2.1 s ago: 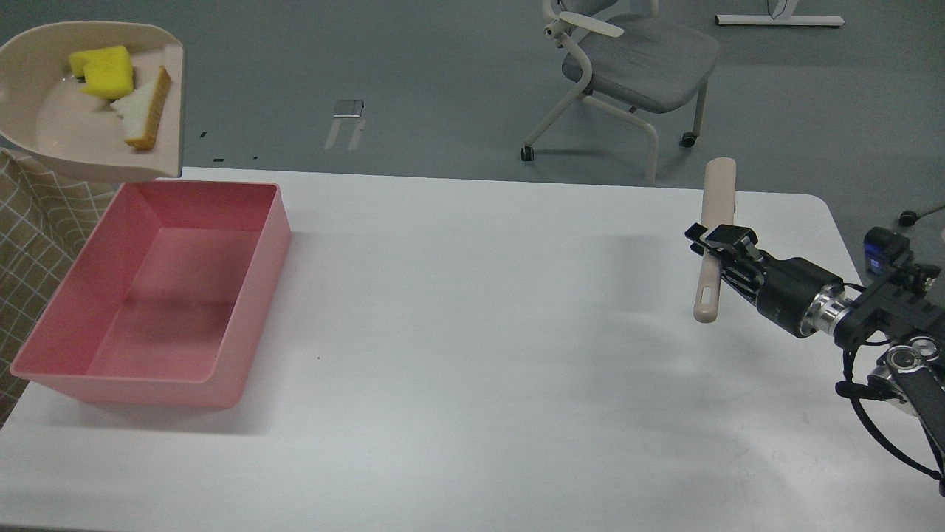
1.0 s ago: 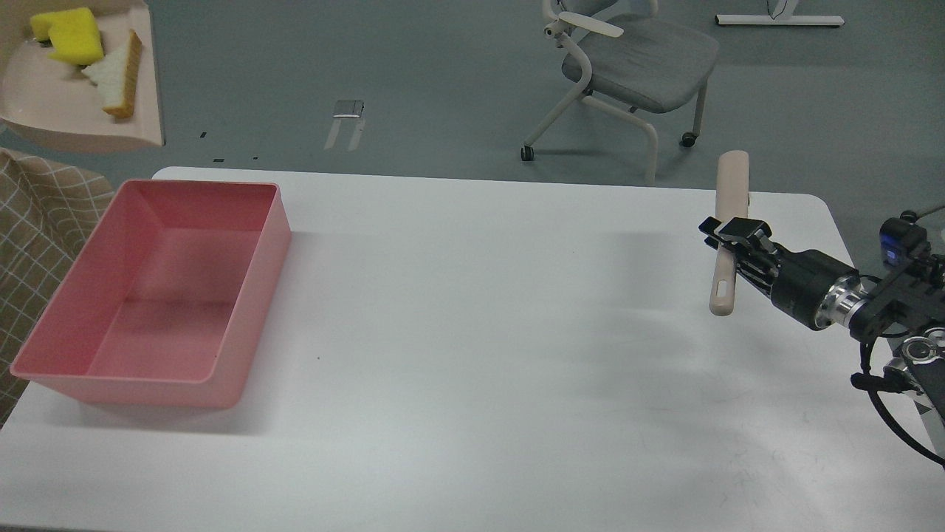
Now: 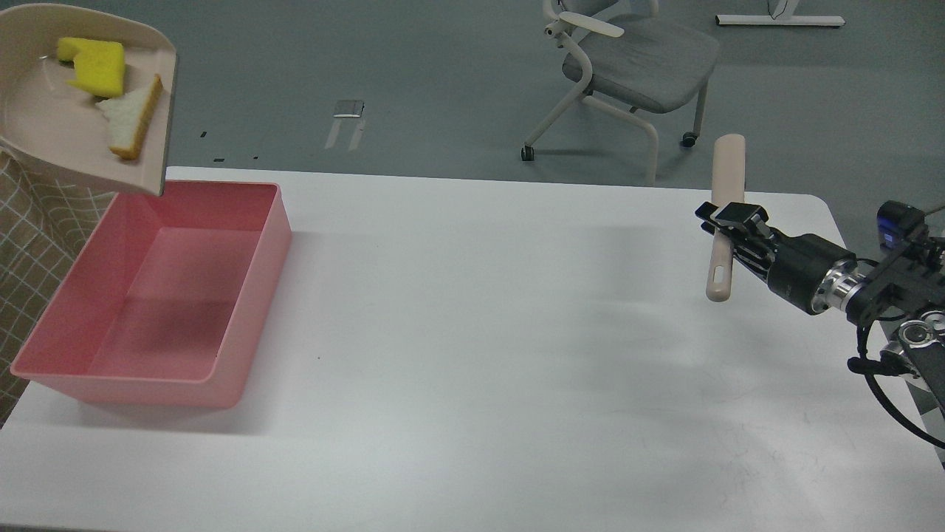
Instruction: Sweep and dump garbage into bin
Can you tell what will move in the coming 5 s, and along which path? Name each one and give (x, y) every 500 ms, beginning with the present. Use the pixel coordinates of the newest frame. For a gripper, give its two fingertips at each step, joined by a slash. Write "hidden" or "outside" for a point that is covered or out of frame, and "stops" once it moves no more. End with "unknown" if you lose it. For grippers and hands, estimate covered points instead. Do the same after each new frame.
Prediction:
beige dustpan: (71, 95) (63, 92) (59, 94) (55, 100) (43, 126) (31, 142) (43, 139) (58, 141) (93, 140) (136, 133) (178, 133)
beige hand brush: (725, 216) (724, 210) (725, 207) (726, 205) (727, 203) (725, 203) (727, 204) (727, 202) (724, 196) (721, 186) (722, 175)
yellow sponge piece: (93, 65) (88, 65) (90, 67) (99, 74) (123, 104) (149, 154) (217, 231) (211, 267) stops
bread slice: (130, 117) (123, 120) (120, 124) (118, 132) (112, 158) (139, 201) (222, 268) (223, 306) stops
robot's left gripper: outside outside outside outside outside outside outside outside outside (21, 47)/(21, 47) (69, 41)/(69, 41)
robot's right gripper: (701, 206)/(705, 218) (701, 202)/(706, 214) (700, 200)/(706, 212) (702, 197)/(707, 209) (704, 197)/(709, 209) (701, 195)/(707, 207) (703, 198)/(708, 210) (703, 194)/(709, 206) (698, 189)/(703, 201) (697, 176)/(702, 189) (698, 167)/(703, 179)

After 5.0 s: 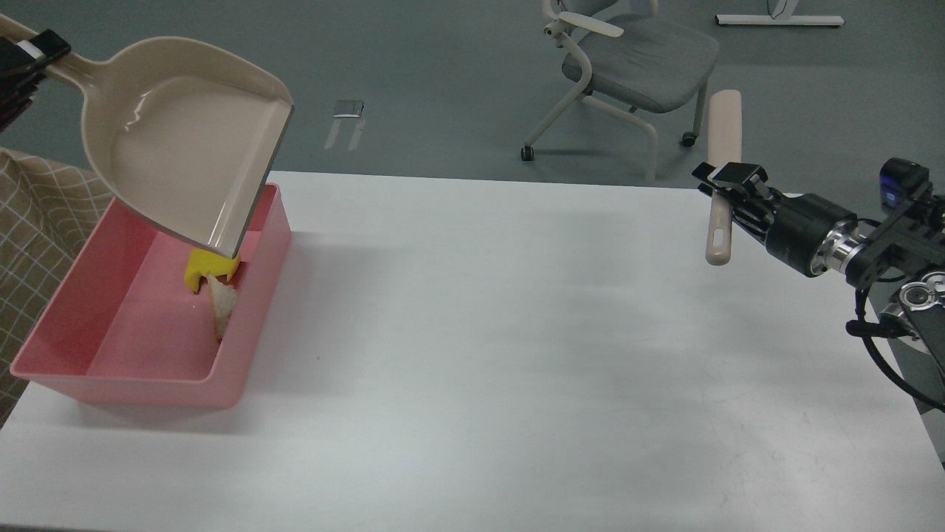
beige dustpan: (167, 136) (280, 106) (376, 192) (408, 230) (440, 266) (462, 276) (481, 296) (471, 284) (471, 291) (468, 297) (466, 300)
beige hand brush: (722, 176) (723, 169) (723, 177) (717, 206) (711, 235) (731, 260) (734, 282) (727, 315) (721, 334) (721, 347) (726, 346)
robot's left gripper: (65, 46)/(65, 46) (175, 29)/(175, 29) (297, 121)/(297, 121) (349, 156)/(349, 156) (380, 212)/(379, 214) (406, 220)/(404, 224) (422, 237)/(419, 242) (414, 229)/(411, 235) (413, 218)/(396, 250) (399, 216)/(381, 247) (367, 210)/(344, 236)
robot's right gripper: (698, 167)/(703, 179) (698, 159)/(703, 171) (698, 170)/(703, 182) (691, 190)/(695, 202) (683, 232)/(687, 243) (711, 246)/(710, 260) (713, 262)/(709, 278) (705, 295)/(702, 312) (698, 311)/(695, 334) (704, 309)/(697, 351) (705, 301)/(698, 345)

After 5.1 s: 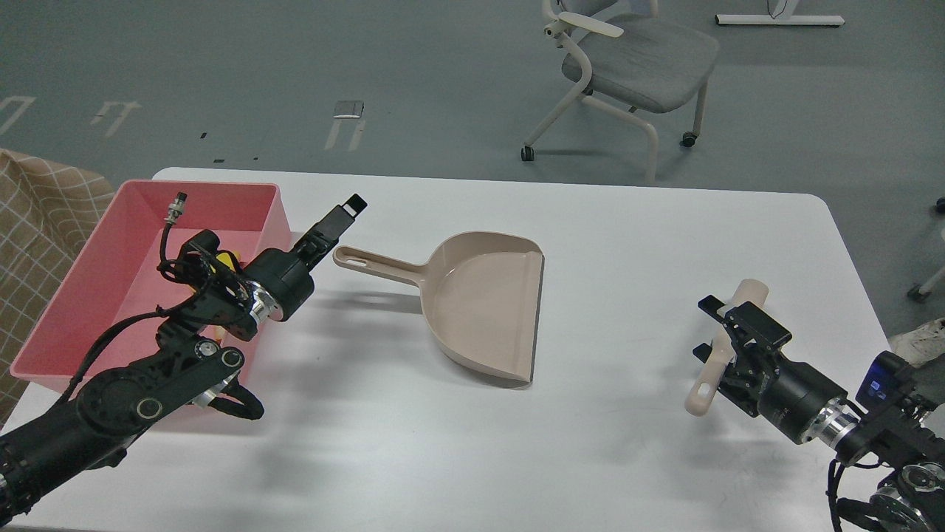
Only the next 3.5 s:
beige hand brush: (727, 346) (725, 338) (727, 344) (744, 374) (718, 361) (686, 344) stops
robot's left gripper: (364, 202)/(342, 227) (360, 154)/(337, 181) (361, 151)/(338, 178) (362, 152)/(340, 180) (362, 155)/(340, 182) (361, 151)/(339, 179) (393, 113)/(383, 152) (404, 31)/(423, 89)
robot's right gripper: (706, 300)/(698, 344) (705, 287)/(695, 332) (702, 303)/(697, 349) (705, 345)/(709, 392) (758, 302)/(773, 346) (779, 283)/(794, 328) (850, 159)/(836, 215) (874, 59)/(821, 123)

